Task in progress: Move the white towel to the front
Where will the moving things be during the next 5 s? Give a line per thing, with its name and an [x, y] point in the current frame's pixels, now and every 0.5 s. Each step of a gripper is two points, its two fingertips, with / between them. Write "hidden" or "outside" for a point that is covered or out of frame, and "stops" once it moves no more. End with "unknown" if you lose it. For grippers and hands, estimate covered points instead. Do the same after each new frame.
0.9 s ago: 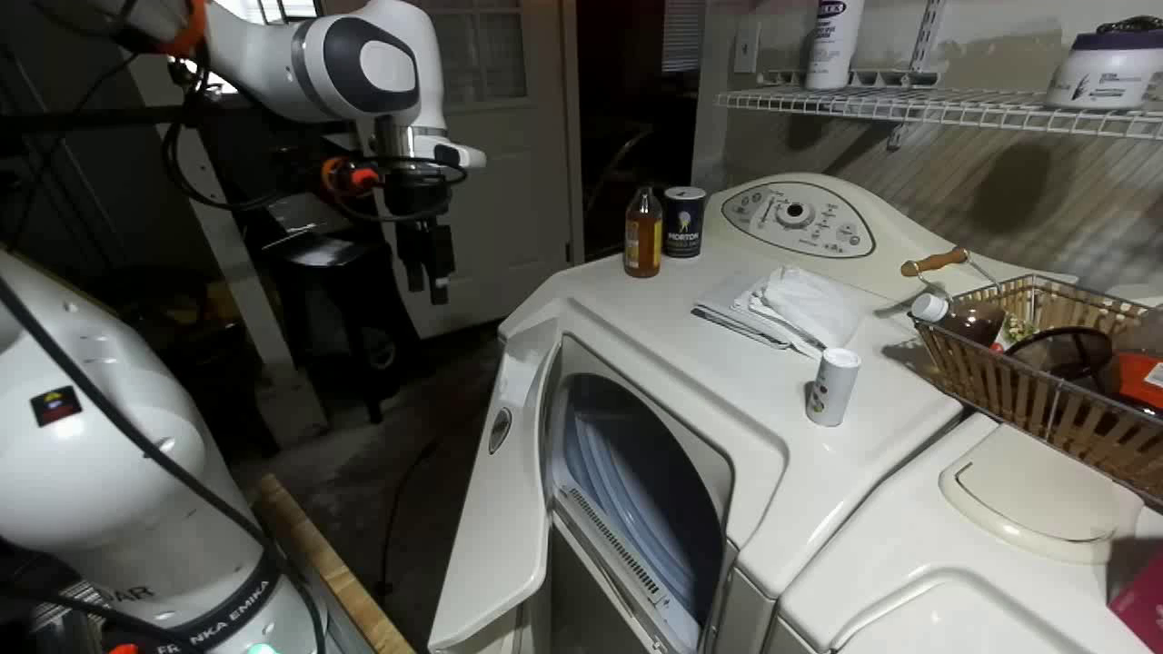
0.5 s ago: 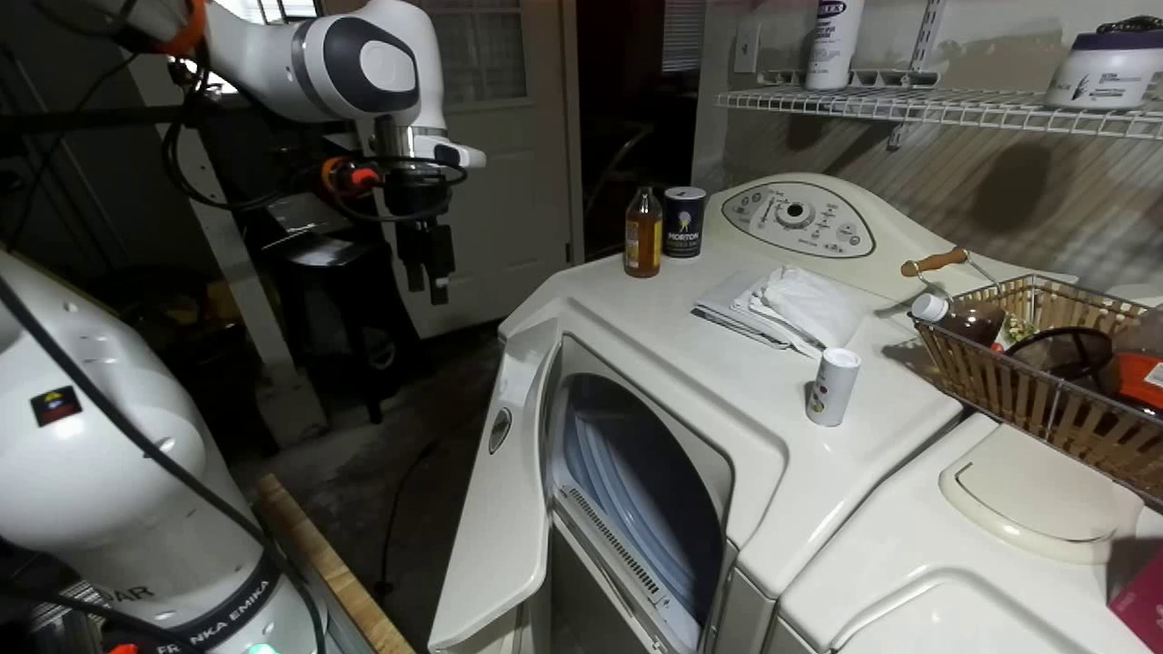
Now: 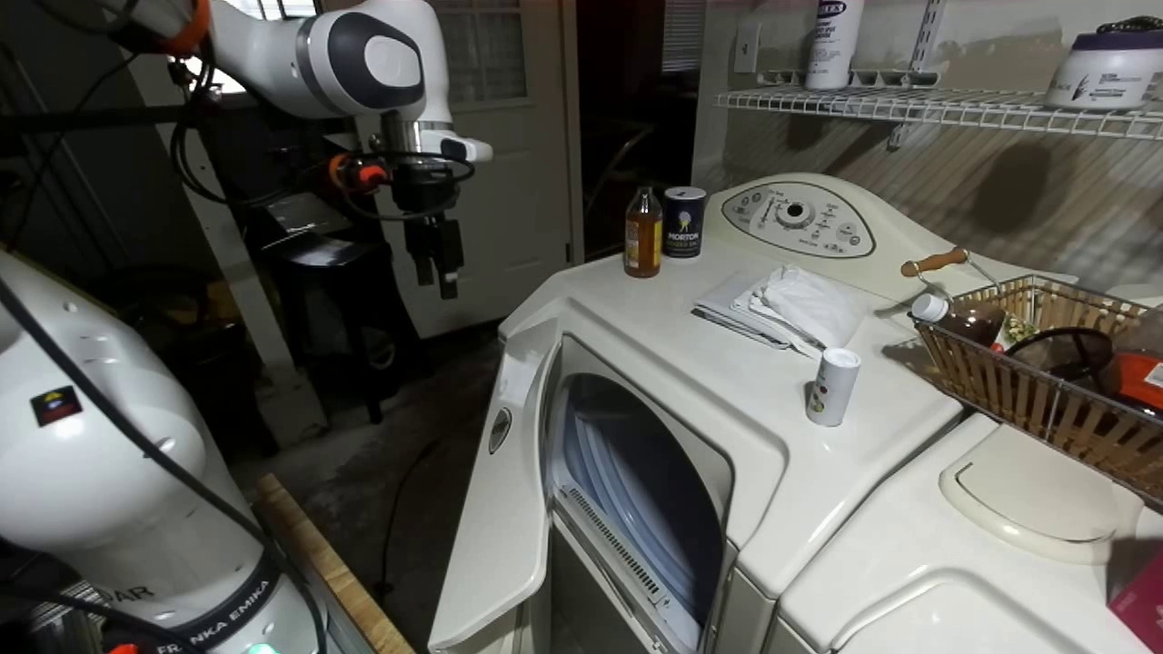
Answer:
gripper: [450, 297]/[428, 285] [548, 241]/[518, 233] [685, 183]/[640, 191] [727, 191]/[679, 199] [729, 190]/[681, 197] [754, 211]/[704, 217] [769, 248]/[720, 252] [780, 276]/[731, 279] [780, 293]/[732, 295] [792, 299]/[746, 302] [782, 309]/[759, 310]

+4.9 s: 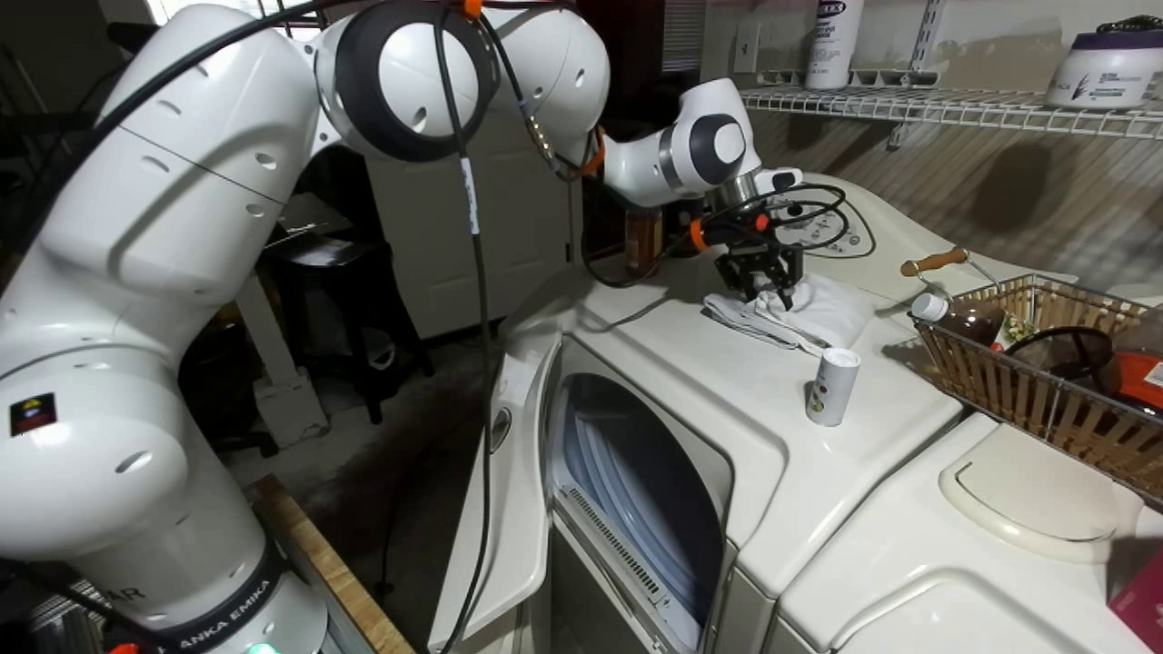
white towel: [803, 312] [805, 303] [810, 291] [815, 266] [816, 250] [805, 263] [771, 315] [749, 345] stops
grey folded cloth: [763, 309] [765, 301] [770, 291] [773, 282] stops
gripper: [787, 307]/[757, 309] [774, 305]/[766, 305] [776, 288]/[770, 287] [780, 265]/[775, 264] [797, 220]/[792, 220] [790, 233]/[785, 235] [752, 282]/[748, 283] [714, 325]/[710, 325] [704, 326]/[697, 325] [693, 282]/[665, 282] [668, 227]/[634, 216]

